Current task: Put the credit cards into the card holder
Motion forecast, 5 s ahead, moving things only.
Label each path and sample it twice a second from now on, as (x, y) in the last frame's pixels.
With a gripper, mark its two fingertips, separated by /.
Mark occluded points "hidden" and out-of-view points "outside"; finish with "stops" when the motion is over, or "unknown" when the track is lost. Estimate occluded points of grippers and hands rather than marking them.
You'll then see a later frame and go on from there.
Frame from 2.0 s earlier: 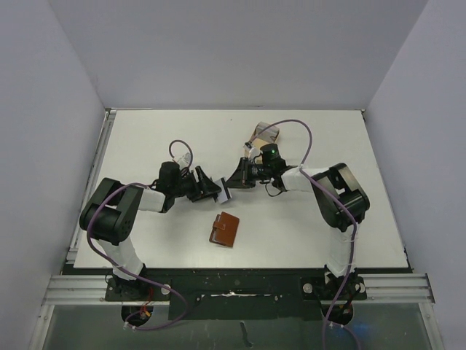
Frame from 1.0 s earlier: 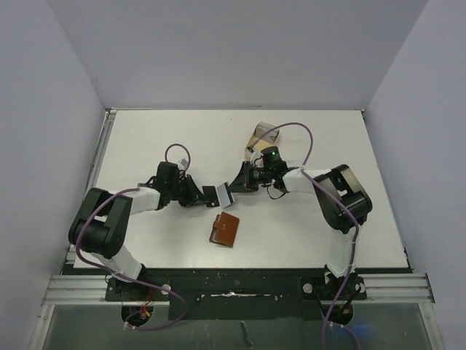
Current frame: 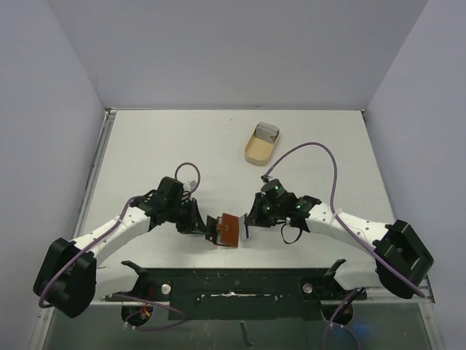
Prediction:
black credit card: (211, 229) (221, 224) (234, 223) (236, 223) (236, 219) (224, 223) (221, 231) (223, 234) (225, 236) (228, 235) (231, 232)
grey credit card with stripe: (244, 227) (244, 230) (250, 230) (256, 227) (256, 221) (257, 224) (255, 225) (255, 225) (254, 228) (255, 233) (255, 233)
brown leather card holder: (227, 230) (230, 230) (232, 229) (234, 229) (240, 229) stops
robot's left gripper: (208, 232)/(208, 232) (221, 227)/(221, 227) (230, 228)/(230, 228) (233, 227)/(233, 227) (233, 220)/(233, 220) (221, 228)/(221, 228) (218, 236)/(218, 236) (221, 238)/(221, 238) (222, 240)/(222, 240) (226, 238)/(226, 238) (228, 234)/(228, 234)
robot's right gripper: (246, 223)/(246, 223) (244, 225)/(244, 225) (251, 225)/(251, 225) (259, 223)/(259, 223) (259, 218)/(259, 218) (259, 221)/(259, 221) (258, 221)/(258, 221) (257, 222)/(257, 222) (257, 226)/(257, 226) stops

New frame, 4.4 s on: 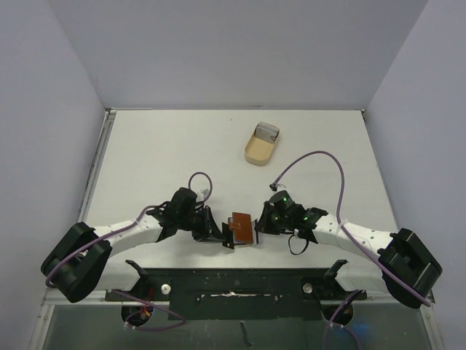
black credit card: (227, 236) (230, 233) (233, 230) (232, 227) (227, 227) (224, 232) (225, 235) (226, 236) (226, 236) (228, 235) (231, 231)
robot's left gripper: (225, 239)/(225, 239) (228, 234)/(228, 234) (231, 230)/(231, 230) (232, 233)/(232, 233) (223, 233)/(223, 233) (220, 236)/(220, 236) (222, 239)/(222, 239) (222, 240)/(222, 240) (222, 240)/(222, 240) (225, 239)/(225, 239) (230, 235)/(230, 235)
robot's right gripper: (256, 229)/(256, 229) (256, 229)/(256, 229) (257, 229)/(257, 229) (258, 228)/(258, 228) (259, 228)/(259, 228) (259, 228)/(259, 228) (259, 228)/(259, 228) (259, 227)/(259, 227) (258, 219)/(258, 219) (256, 224)/(256, 224) (255, 225)/(255, 225)

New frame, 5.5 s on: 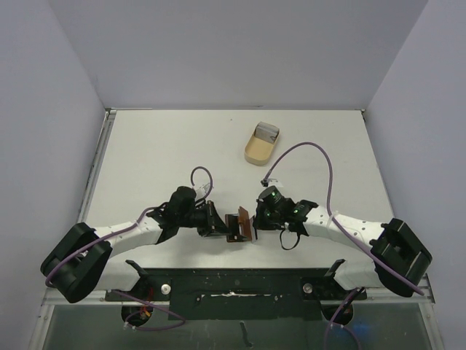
black credit card: (234, 228) (236, 228) (238, 228) (242, 229) (247, 230) (247, 231) (246, 232) (245, 233) (247, 220) (248, 223) (247, 226)
grey credit card with stripe: (253, 229) (253, 229) (254, 229) (257, 230) (259, 230) (262, 230) (264, 229) (266, 222) (259, 224) (258, 226) (267, 224)
brown leather card holder: (239, 225) (238, 225) (239, 225) (241, 225) (246, 225) (245, 224) (244, 223) (242, 222) (245, 218) stops
robot's left gripper: (232, 233)/(232, 233) (234, 234)/(234, 234) (236, 232)/(236, 232) (239, 233)/(239, 233) (243, 235)/(243, 235) (245, 235)/(245, 235) (242, 239)/(242, 239) (242, 238)/(242, 238) (246, 226)/(246, 226) (245, 229)/(245, 229) (244, 232)/(244, 232)
robot's right gripper: (254, 225)/(254, 225) (254, 225)/(254, 225) (254, 225)/(254, 225) (257, 226)/(257, 226) (262, 227)/(262, 227) (254, 225)/(254, 225) (262, 223)/(262, 223) (269, 218)/(269, 218) (261, 222)/(261, 222) (257, 223)/(257, 223) (269, 226)/(269, 226)

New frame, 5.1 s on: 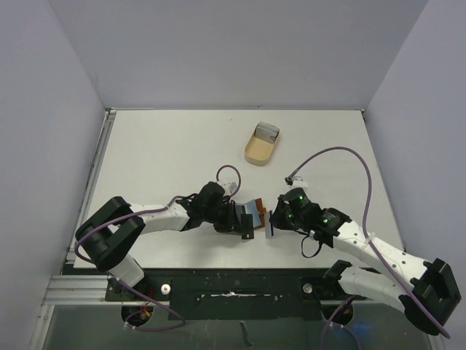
black credit card: (247, 227) (247, 227) (247, 227) (238, 225) (228, 222) (227, 221) (227, 220) (227, 219) (228, 219) (229, 218) (232, 215)
grey credit card with stripe: (269, 224) (261, 207) (253, 202) (258, 206) (263, 210) (263, 211) (263, 211) (263, 212) (262, 212) (261, 213) (257, 215)
robot's left gripper: (244, 232)/(244, 232) (244, 232)/(244, 232) (243, 232)/(243, 232) (235, 225)/(235, 225) (226, 228)/(226, 228) (227, 230)/(227, 230) (226, 225)/(226, 225) (227, 225)/(227, 225) (226, 228)/(226, 228) (229, 226)/(229, 226) (232, 222)/(232, 222)
robot's right gripper: (271, 220)/(271, 220) (263, 204)/(263, 204) (255, 197)/(255, 197) (265, 203)/(265, 203) (264, 207)/(264, 207) (262, 207)/(262, 207) (262, 207)/(262, 207) (262, 208)/(262, 208) (262, 208)/(262, 208) (262, 208)/(262, 208) (259, 211)/(259, 211)

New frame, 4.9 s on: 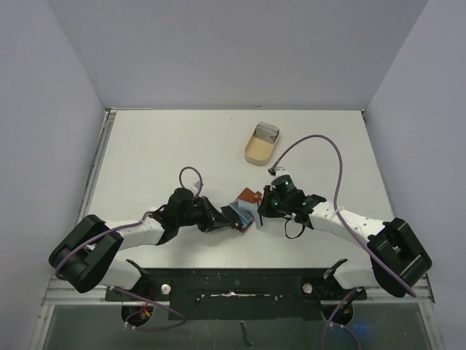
black credit card: (232, 216) (235, 209) (235, 216) (238, 214) (238, 215) (237, 216) (237, 215) (234, 207) (229, 213) (235, 202) (235, 208)
grey credit card with stripe: (258, 214) (249, 224) (246, 232) (251, 210) (254, 199) (255, 198) (253, 200) (254, 205) (258, 208) stops
robot's left gripper: (231, 222)/(231, 222) (235, 216)/(235, 216) (233, 222)/(233, 222) (237, 217)/(237, 217) (236, 220)/(236, 220) (235, 221)/(235, 221) (235, 221)/(235, 221) (230, 208)/(230, 208) (224, 219)/(224, 219) (232, 206)/(232, 206) (230, 213)/(230, 213)
robot's right gripper: (259, 211)/(259, 211) (250, 219)/(250, 219) (247, 227)/(247, 227) (250, 209)/(250, 209) (257, 193)/(257, 193) (257, 194)/(257, 194) (252, 195)/(252, 195) (255, 202)/(255, 202) (258, 205)/(258, 205) stops

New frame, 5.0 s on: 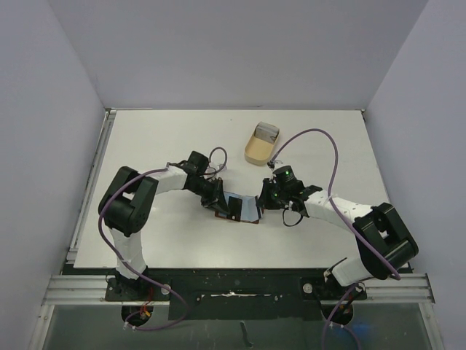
grey credit card with stripe: (258, 208) (258, 208) (259, 208) (259, 208) (259, 208) (259, 208) (259, 208) (262, 209) (273, 203) (269, 207) (267, 209)
robot's right gripper: (258, 204)/(258, 204) (258, 204)/(258, 204) (258, 205)/(258, 205) (259, 204)/(259, 204) (259, 205)/(259, 205) (259, 205)/(259, 205) (259, 205)/(259, 205) (263, 204)/(263, 204) (274, 199)/(274, 199) (268, 203)/(268, 203) (263, 209)/(263, 209)

